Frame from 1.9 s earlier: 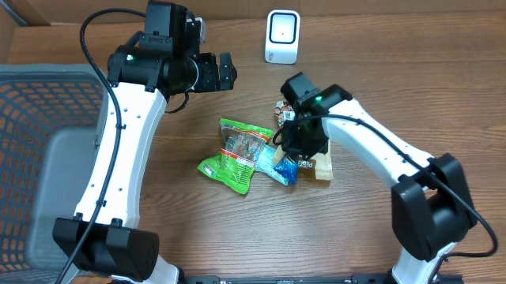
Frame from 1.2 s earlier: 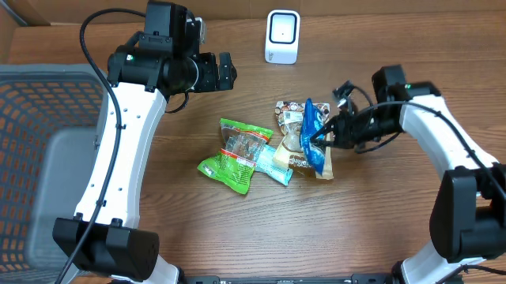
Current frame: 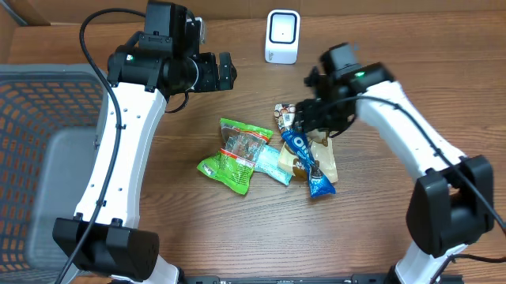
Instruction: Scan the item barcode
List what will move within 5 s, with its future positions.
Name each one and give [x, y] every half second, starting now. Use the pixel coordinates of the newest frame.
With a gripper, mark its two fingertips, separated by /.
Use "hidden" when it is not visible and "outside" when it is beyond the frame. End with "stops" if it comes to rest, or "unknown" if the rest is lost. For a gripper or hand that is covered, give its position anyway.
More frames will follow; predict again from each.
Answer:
dark blue cookie pack: [307, 162] [307, 162] [307, 159] [313, 145] [319, 152] [316, 156] [309, 157] [303, 158] [300, 161] stops
beige and brown snack pouch: [305, 143] [304, 143] [302, 139] [311, 122] [323, 130] [322, 138] [317, 142] [312, 140] stops
light blue packet: [269, 163] [269, 163] [269, 165] [271, 170] stops
robot's right gripper: [294, 128]/[317, 127] [288, 139]/[311, 132] [292, 138]/[293, 138] [312, 102]/[314, 102] [322, 120]/[325, 120] [318, 127]/[329, 127] [309, 138]/[323, 138] [290, 148]/[307, 147] [284, 162]/[302, 160] [284, 156]/[298, 154] [283, 151]/[296, 149]

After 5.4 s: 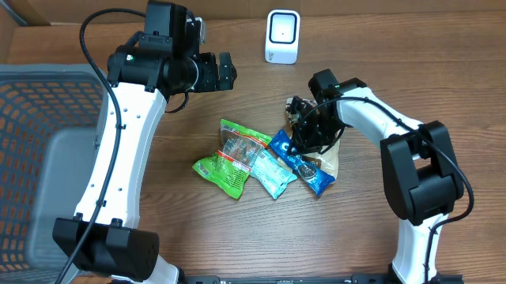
dark blue cookie pack: [301, 163] [316, 152] [319, 151] [322, 149] [323, 153] [322, 152] [325, 159] [329, 166] stops
beige and brown snack pouch: [312, 140] [332, 137] [335, 136] [338, 134] [338, 136] [337, 138] [334, 141] [332, 144] [331, 142] stops
robot's right gripper: [291, 154]/[292, 154] [310, 139]/[311, 139] [325, 126]/[326, 126] [309, 143]/[320, 141] [285, 135]/[303, 132] [294, 115]/[317, 114] [291, 134]/[310, 131] [275, 160]/[290, 157] [328, 113]/[349, 119] [322, 151]/[335, 169] [325, 161]/[334, 179]

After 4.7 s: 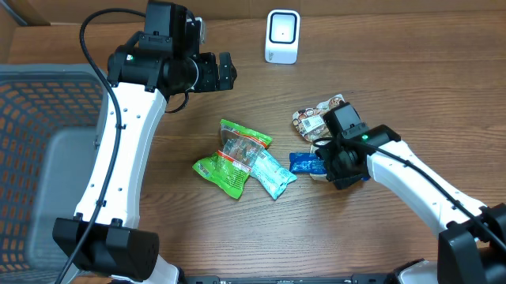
dark blue cookie pack: [329, 166] [326, 167] [323, 168] [294, 150] [273, 142] [272, 138] [274, 124] [281, 100] [304, 38] [309, 19] [312, 21]
robot's right gripper: [324, 160]/[335, 179] [328, 165]/[333, 176] [322, 163]/[327, 174] [297, 143]/[300, 144] [269, 146]/[270, 145] [260, 137]/[260, 136] [258, 124]/[258, 123] [282, 109]/[283, 107] [313, 48]/[314, 47] [309, 23]/[310, 22] [314, 22]/[315, 21]

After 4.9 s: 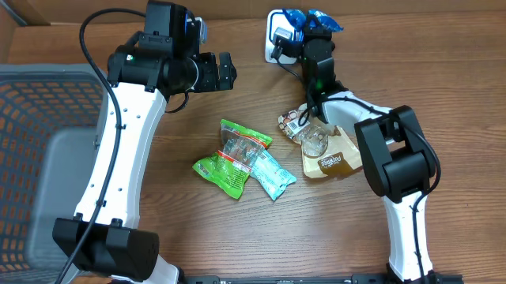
dark blue cookie pack: [312, 21] [311, 23] [308, 24] [306, 3] [304, 11] [301, 18] [343, 56] [386, 95] [435, 135] [442, 146] [441, 151]
robot's right gripper: [314, 21]/[314, 20] [310, 29]/[310, 28] [308, 24]/[309, 23] outside [301, 18]/[301, 17] [302, 19]/[302, 17] [319, 5]/[320, 3] [370, 73]/[371, 73] [446, 131]/[448, 133] [424, 99]/[443, 121] [315, 102]/[345, 99]

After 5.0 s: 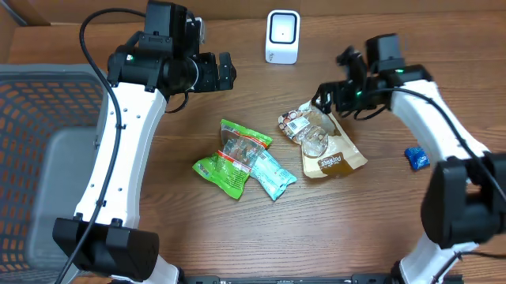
beige and brown snack pouch: [323, 140] [323, 140] [312, 143] [294, 145] [284, 142] [292, 139] [306, 136] [311, 133] [307, 129] [302, 127] [297, 127]
robot's right gripper: [315, 102]/[345, 99] [316, 132]/[342, 128] [315, 143]/[328, 141] [301, 132]/[314, 140] [303, 141]/[304, 142] [319, 140]/[319, 140] [318, 117]/[349, 127] [315, 126]/[340, 137] [315, 126]/[335, 136] [311, 125]/[318, 128] [306, 126]/[309, 127]

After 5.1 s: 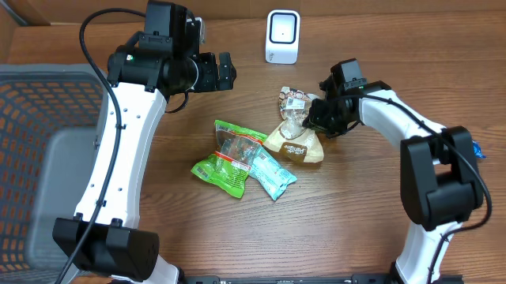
beige and brown snack pouch: [296, 127] [307, 111] [320, 97] [319, 96] [316, 88] [315, 45] [320, 19] [311, 24] [299, 16] stops
robot's left gripper: [192, 79]/[232, 74] [192, 79]/[232, 74] [192, 79]/[232, 74] [191, 89]/[231, 84] [155, 76]/[199, 71] [132, 77]/[179, 72] stops
robot's right gripper: [306, 125]/[309, 126] [319, 94]/[321, 93] [331, 93]/[333, 92] [330, 91]/[332, 90] [322, 80]/[324, 79] [317, 50]/[319, 50] [330, 13]/[331, 13] [313, 32]/[313, 31] [300, 15]/[300, 15] [307, 17]/[307, 17] [307, 16]/[307, 16]

